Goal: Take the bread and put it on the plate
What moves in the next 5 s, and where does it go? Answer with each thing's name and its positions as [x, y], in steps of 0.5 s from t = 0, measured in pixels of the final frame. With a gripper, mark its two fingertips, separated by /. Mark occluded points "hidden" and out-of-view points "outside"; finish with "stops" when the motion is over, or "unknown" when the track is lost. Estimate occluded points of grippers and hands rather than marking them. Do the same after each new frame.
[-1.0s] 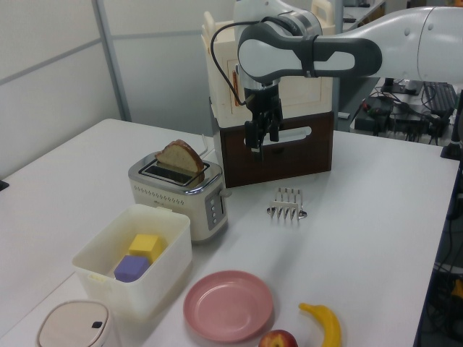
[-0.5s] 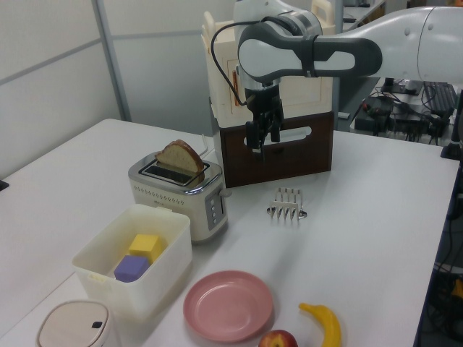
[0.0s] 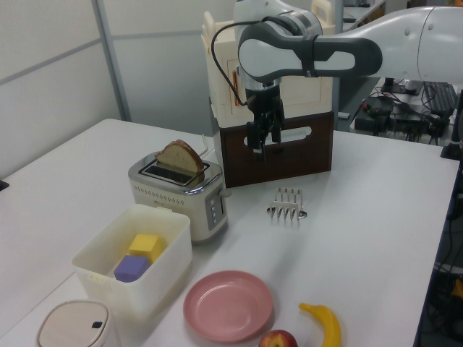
slice of bread: [181, 163] [181, 163] [181, 163] [181, 163] [181, 163] [181, 163] [181, 163] [181, 162] [178, 160] [173, 143] [169, 114]
gripper: [276, 143]/[262, 160] [277, 143]/[262, 160] [277, 143]/[262, 160] [271, 141]/[254, 158] [251, 142]/[230, 156] [227, 144]/[203, 152] [211, 146]/[187, 152] [198, 161]/[178, 167] [193, 162]/[188, 163] [187, 145]/[184, 146] [185, 115]/[182, 116]

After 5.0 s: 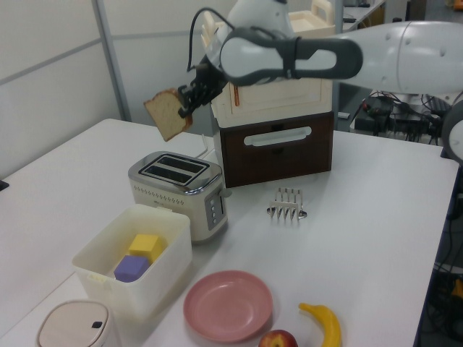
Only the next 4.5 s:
slice of bread: [169, 114] [195, 126] [206, 182] [214, 231] [219, 259] [228, 274] [240, 287] stops
gripper: [186, 115]/[183, 115] [212, 119]/[210, 120] [220, 168]/[218, 170] [227, 216]/[225, 218] [229, 246]/[227, 249] [230, 248]/[225, 257] [233, 239]/[221, 264] [232, 217]/[219, 240] [256, 167]/[240, 187] [277, 146]/[259, 164]

